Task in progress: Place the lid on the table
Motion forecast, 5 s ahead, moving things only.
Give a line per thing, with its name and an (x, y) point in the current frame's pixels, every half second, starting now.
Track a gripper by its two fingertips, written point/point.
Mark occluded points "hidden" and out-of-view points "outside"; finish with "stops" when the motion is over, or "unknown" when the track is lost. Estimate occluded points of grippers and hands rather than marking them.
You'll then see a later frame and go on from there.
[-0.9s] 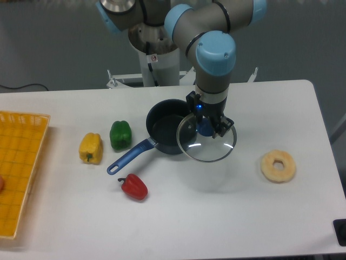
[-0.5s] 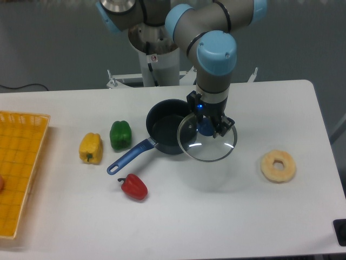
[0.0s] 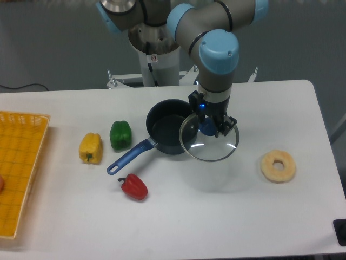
glass lid with blue knob: (209, 136) (217, 141) (225, 145) (222, 151) (219, 157) (217, 161) (216, 164) (214, 165) (213, 166) stops
gripper: (216, 134)/(202, 124) (226, 133)/(212, 123) (235, 143)/(221, 133) (232, 150)/(219, 140) (229, 154)/(216, 144) (225, 161)/(213, 151) (224, 163)/(211, 153) (222, 165)/(210, 154) (222, 165)/(209, 155) stops

